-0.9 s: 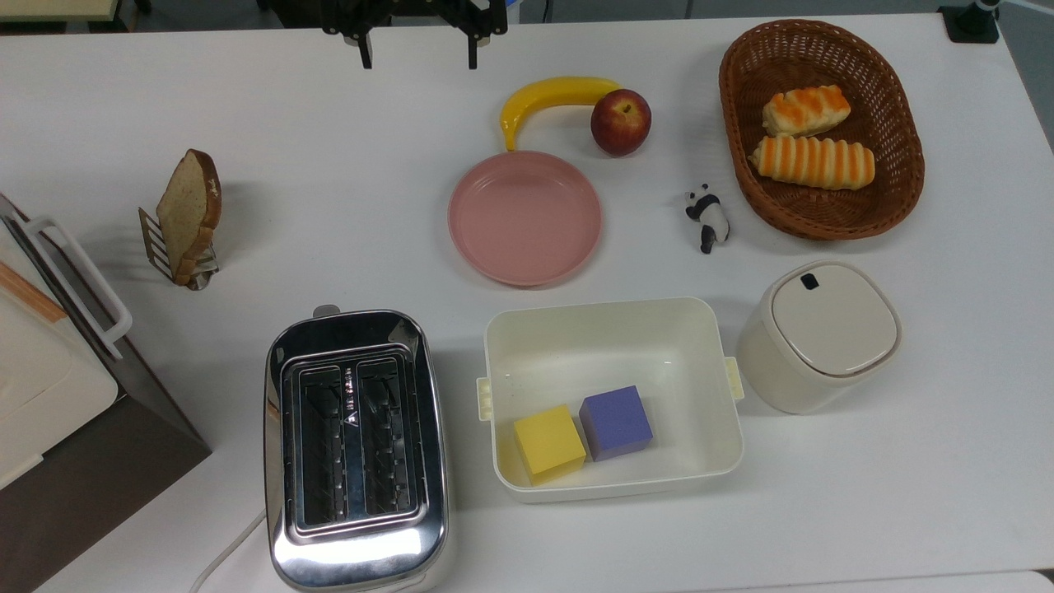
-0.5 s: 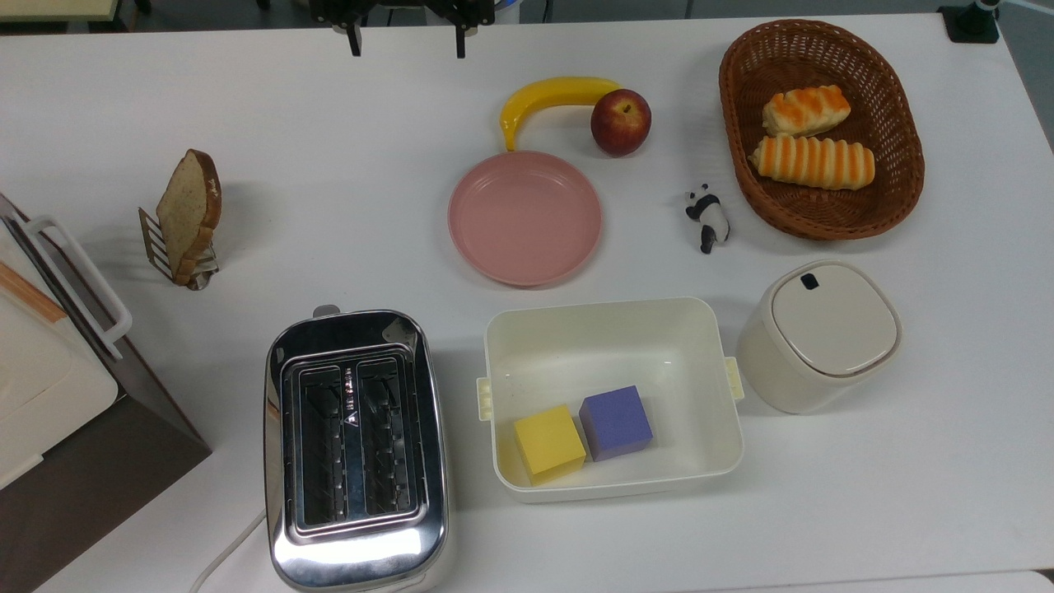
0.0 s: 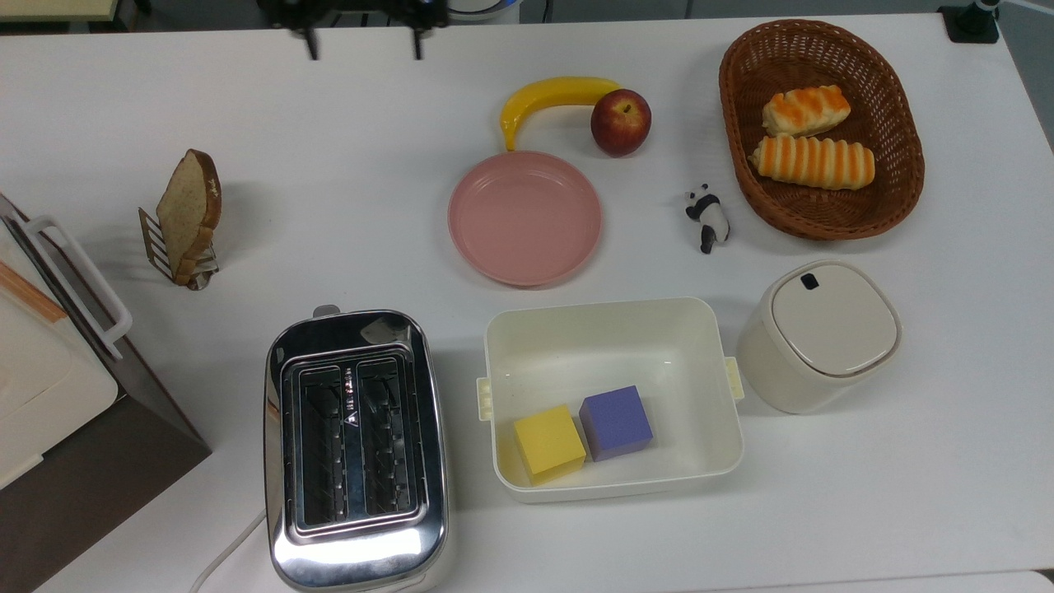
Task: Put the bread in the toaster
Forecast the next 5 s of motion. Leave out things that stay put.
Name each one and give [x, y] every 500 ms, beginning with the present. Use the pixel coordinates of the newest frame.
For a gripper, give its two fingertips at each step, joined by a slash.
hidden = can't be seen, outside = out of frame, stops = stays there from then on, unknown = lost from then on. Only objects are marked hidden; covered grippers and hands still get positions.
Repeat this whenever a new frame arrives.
slice of bread: [189, 214] [189, 214] [189, 214] [188, 215] [182, 217] [194, 216] [189, 217] [189, 217] [182, 217] [171, 230] [213, 255]
gripper: [317, 52]/[412, 52] [234, 73]/[324, 72] [202, 127]/[285, 129] [179, 155]/[259, 158] [176, 182]/[214, 184] [142, 174]/[159, 176] [131, 169]/[196, 175] [175, 187]/[243, 187] [195, 191]/[206, 191] [161, 193]/[172, 193] [234, 215]/[245, 215]

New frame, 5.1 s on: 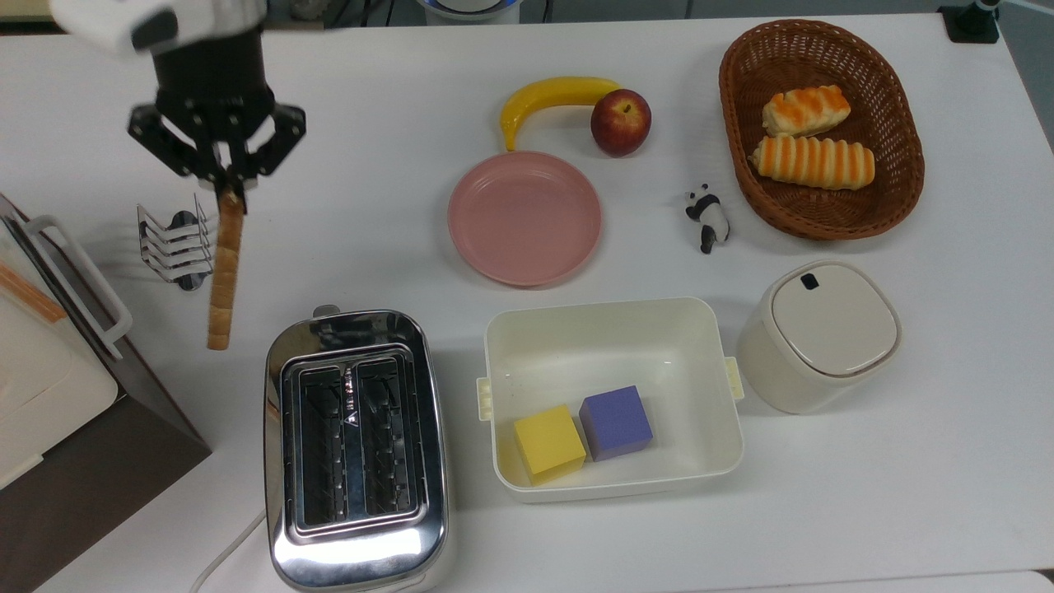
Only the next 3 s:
slice of bread: [226, 262] [240, 275] [346, 355] [373, 379] [388, 394] [366, 436] [366, 433]
gripper: [228, 209]/[239, 209] [236, 203]/[250, 203] [347, 288]/[360, 288] [379, 317]/[391, 316] [369, 328]/[407, 325] [356, 328]/[419, 324] [371, 277]/[442, 278]

